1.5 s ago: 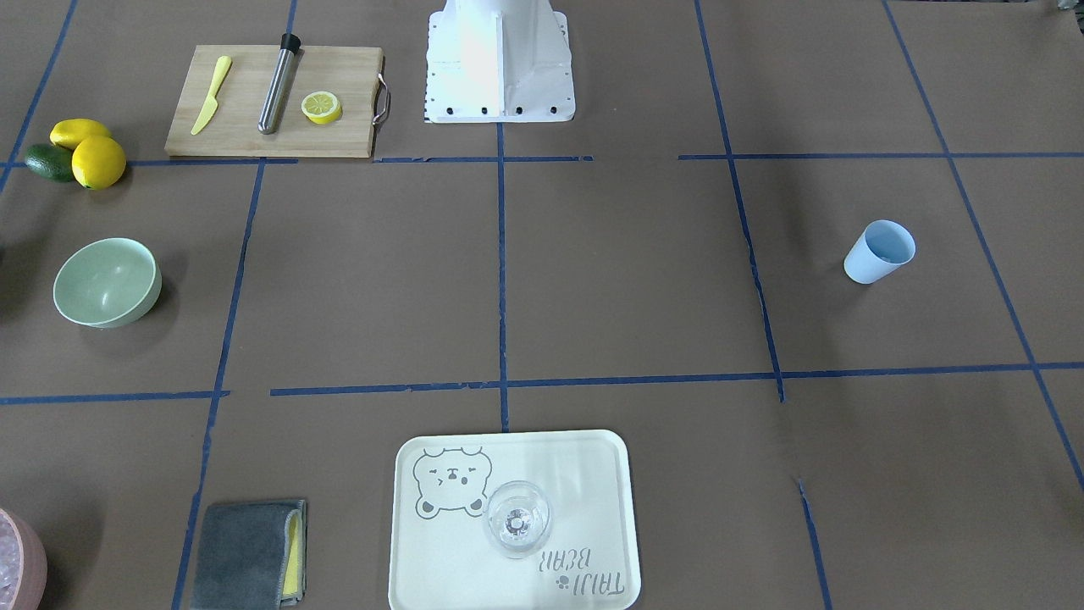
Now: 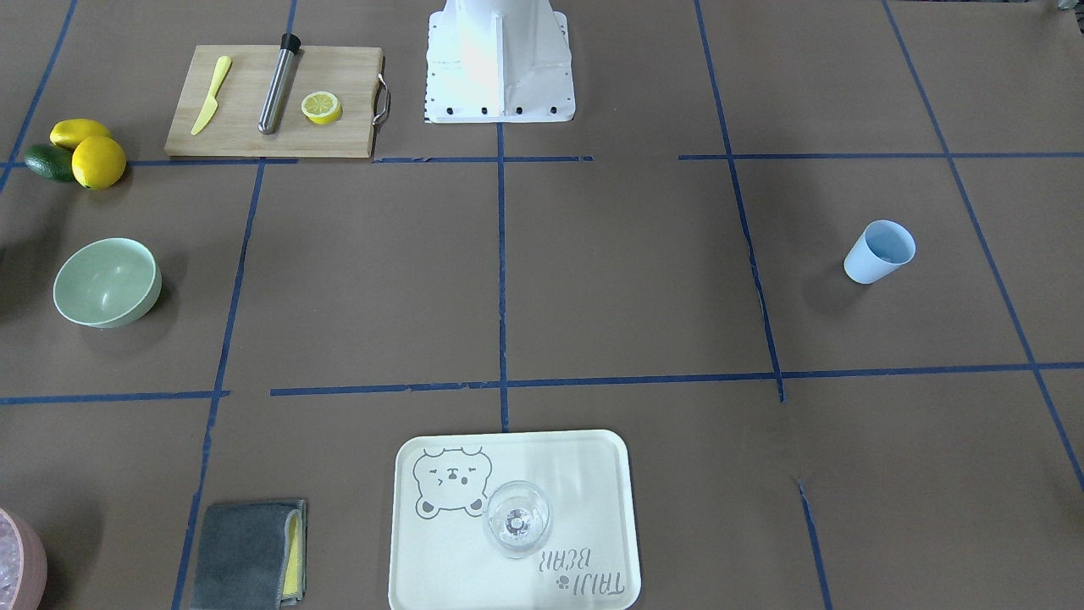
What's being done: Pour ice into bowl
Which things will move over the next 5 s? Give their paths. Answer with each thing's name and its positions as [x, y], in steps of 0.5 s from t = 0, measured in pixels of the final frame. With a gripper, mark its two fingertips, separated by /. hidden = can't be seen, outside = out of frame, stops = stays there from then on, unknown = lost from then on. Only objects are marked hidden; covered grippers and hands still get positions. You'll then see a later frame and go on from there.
light green bowl: [107, 283] [107, 283] [107, 283] [106, 282] [103, 278] [165, 274] [232, 269] [324, 262] [462, 250] [528, 243] [590, 238]
robot's left gripper: outside outside outside/[1021, 196] [1055, 203]/[985, 196] [1039, 200]/[969, 193] [1030, 197]/[961, 189] [1021, 183]/[954, 176] [939, 197]/[885, 195] [906, 207]/[855, 206] [902, 225]/[851, 226] [885, 241]/[834, 242]
robot's right gripper: outside outside [66, 284]/[12, 286] [91, 272]/[37, 274] [88, 275]/[59, 276] [95, 266]/[92, 266] [161, 272]/[158, 272] [295, 264]/[293, 264] [429, 245]/[426, 245] [507, 234]/[504, 234] [551, 236]/[548, 236]

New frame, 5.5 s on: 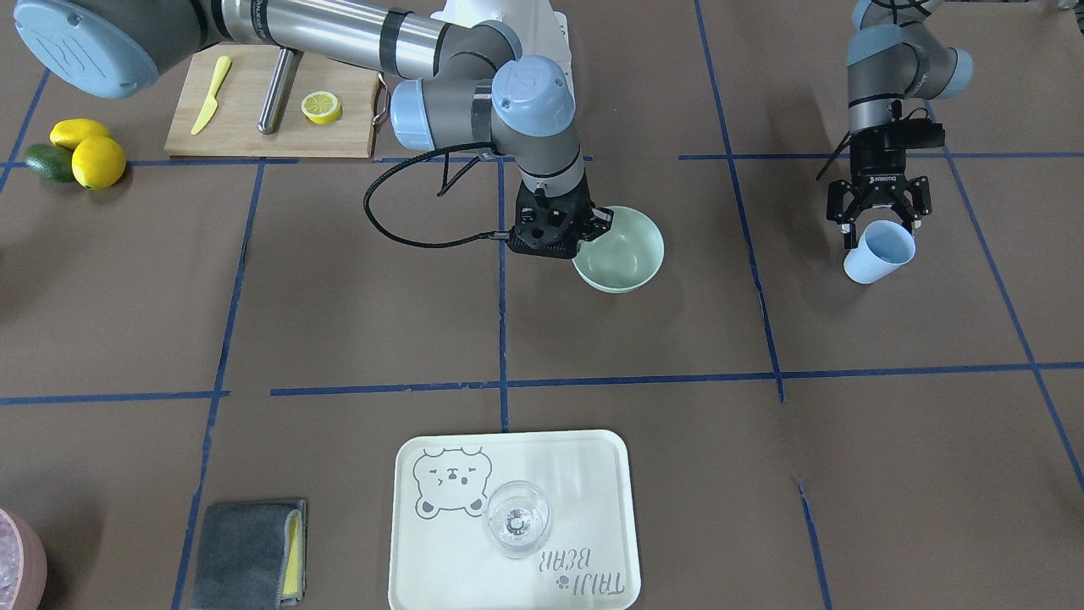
light blue cup: [879, 251] [881, 252] [882, 252] [885, 254] [886, 255] [883, 255] [819, 245] [779, 234] [742, 223] [706, 212] [710, 212]
robot's left gripper: [906, 246]/[852, 249] [913, 251]/[859, 255] [912, 257]/[858, 262] [913, 266]/[859, 271] [908, 275]/[865, 279] [903, 277]/[855, 278] [840, 272]/[790, 266] [811, 272]/[758, 271] [772, 251]/[723, 257] [734, 229]/[693, 243] [735, 221]/[708, 241]
robot's right gripper: [575, 245]/[572, 245] [579, 240]/[576, 240] [603, 246]/[577, 244] [622, 247]/[566, 241] [611, 260]/[553, 252] [547, 253]/[487, 245] [472, 243]/[413, 235] [442, 229]/[384, 225] [418, 216]/[361, 214] stops

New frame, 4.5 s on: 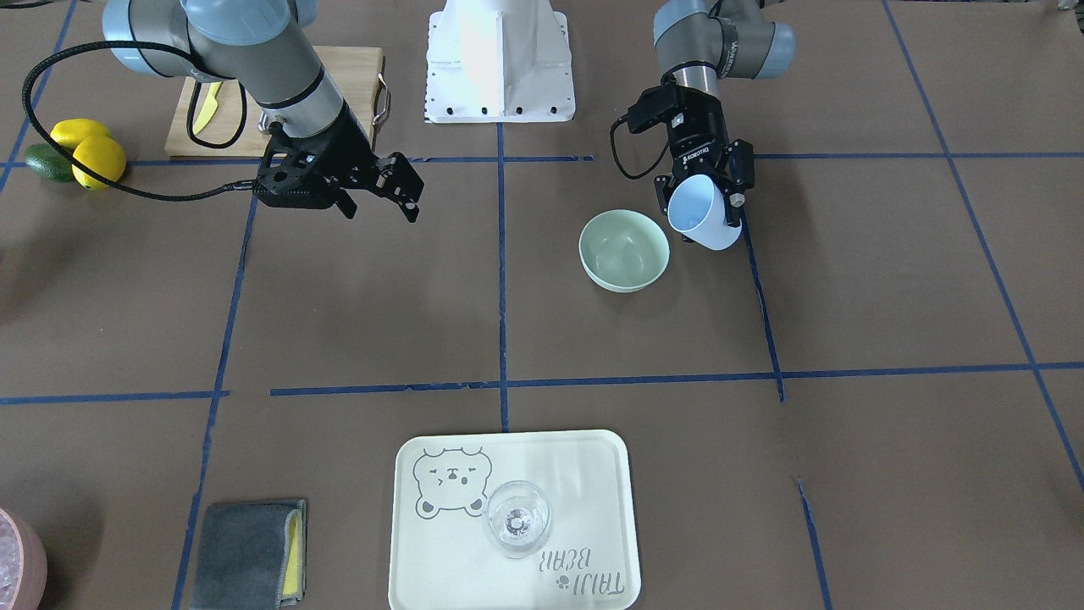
light blue cup: [705, 212] [710, 212] [716, 212] [716, 211] [716, 211] [716, 209] [715, 200] [718, 207] [749, 214] [819, 218] [889, 223]
robot's left gripper: [734, 228]/[694, 242] [735, 221]/[709, 241] [729, 219]/[721, 241] [724, 218]/[726, 238] [724, 217]/[730, 237] [724, 215]/[730, 235] [724, 203]/[725, 225] [714, 217]/[711, 230] [757, 238]/[741, 243] [845, 249]/[808, 250] [926, 248]/[872, 244]
robot's right gripper: [413, 217]/[356, 214] [411, 219]/[355, 216] [411, 219]/[355, 216] [412, 218]/[356, 215] [412, 218]/[356, 215] [413, 218]/[356, 215] [414, 218]/[357, 215] [419, 216]/[362, 213] [429, 210]/[373, 208] [450, 202]/[393, 202] [460, 196]/[403, 197]

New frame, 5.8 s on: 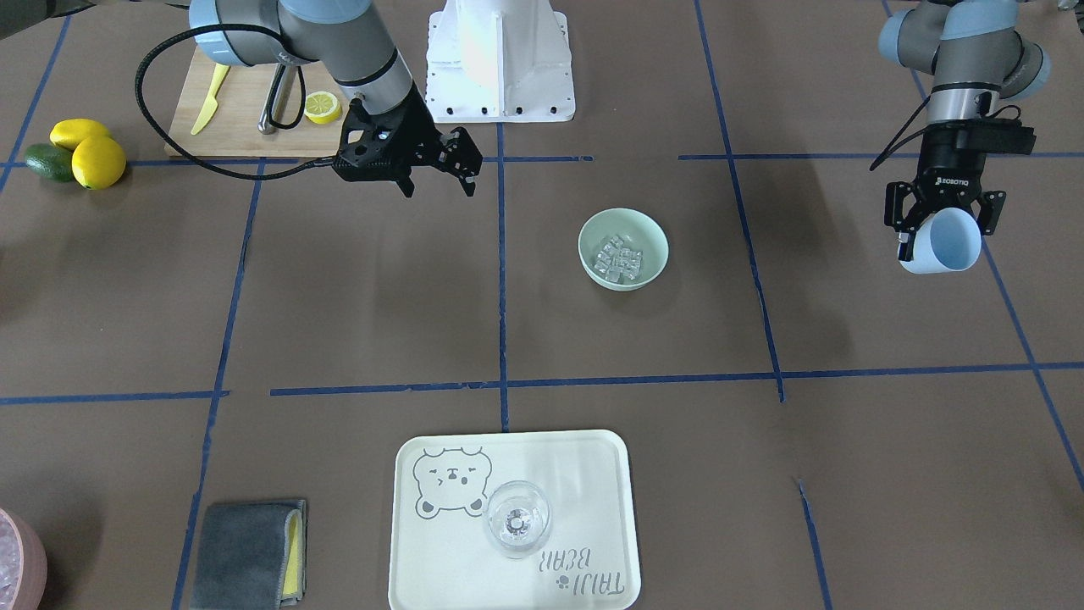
light blue cup: [940, 242] [924, 253] [911, 259] [902, 263] [896, 264] stops
robot's left gripper: [955, 266]/[906, 261] [948, 277]/[905, 277] [919, 280]/[878, 282] [913, 283]/[872, 285] [919, 279]/[868, 282] [920, 277]/[865, 281] [915, 275]/[860, 278] [930, 254]/[874, 254] [921, 241]/[864, 238] [930, 227]/[868, 222] [960, 231]/[891, 225]
robot's right gripper: [469, 192]/[413, 193] [473, 190]/[417, 191] [474, 189]/[418, 191] [474, 189]/[418, 191] [474, 189]/[418, 191] [474, 189]/[418, 191] [474, 189]/[418, 191] [474, 188]/[418, 190] [474, 188]/[418, 190] [513, 200]/[457, 201] [573, 232]/[517, 229]

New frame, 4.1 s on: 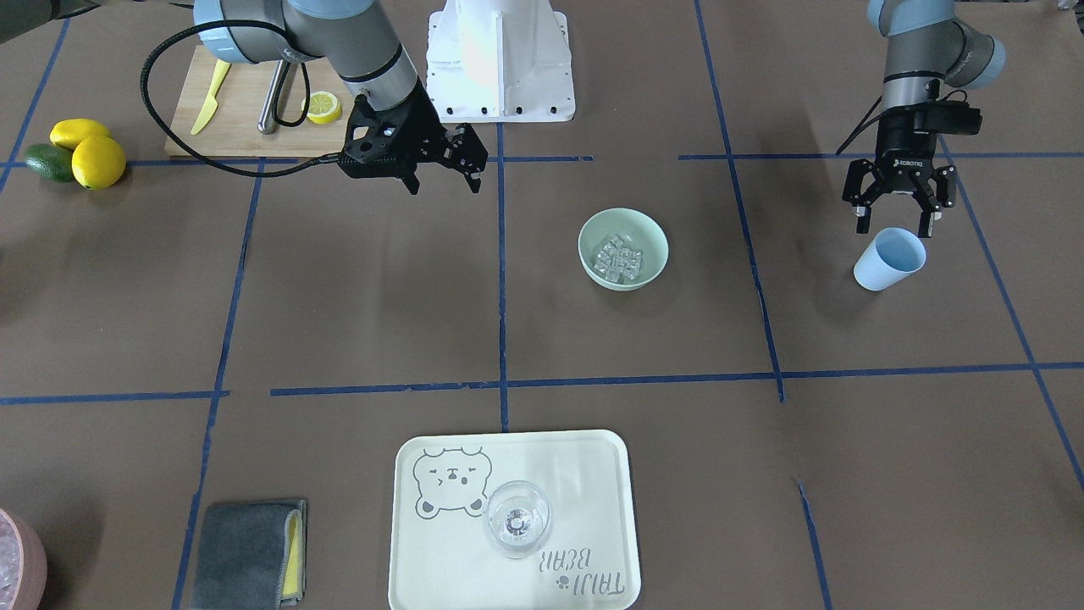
light green bowl: [623, 251] [623, 251] [623, 251] [623, 251] [619, 249] [598, 242] [578, 235] [467, 239] [318, 253] [201, 270] [95, 287]
ice cubes: [618, 259] [618, 259] [618, 259] [618, 259] [615, 258] [597, 253] [580, 248] [475, 252] [332, 264] [219, 279] [117, 293]
robot's left gripper: [922, 238]/[864, 235] [932, 227]/[869, 221] [966, 232]/[895, 225] [996, 249]/[918, 244] [1037, 263]/[952, 261] [1041, 265]/[956, 261] [1012, 245]/[936, 236] [1033, 222]/[963, 203] outside/[1052, 213] outside outside
robot's right gripper: [476, 188]/[419, 191] [526, 206]/[469, 206] [580, 236]/[523, 233] [595, 245]/[539, 241] [606, 250]/[556, 246] [596, 252]/[582, 251] [575, 243]/[572, 242] [426, 231]/[423, 231] [254, 266]/[251, 266] [89, 279]/[85, 279] [61, 291]/[48, 291]

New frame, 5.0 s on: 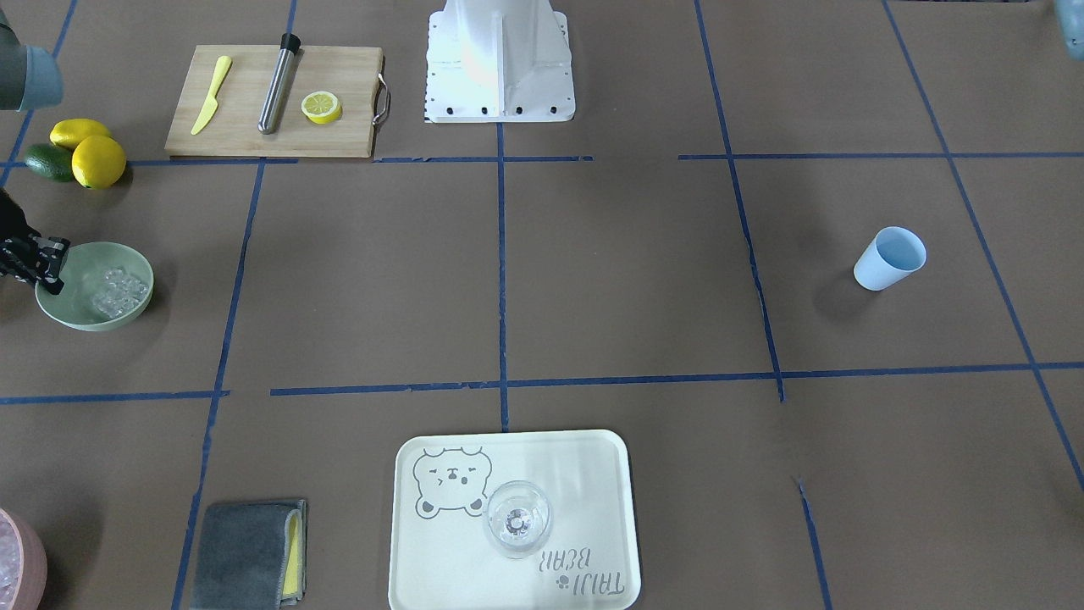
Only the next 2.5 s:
robot's right gripper: [59, 291]/[51, 290] [15, 282]/outside outside outside outside outside

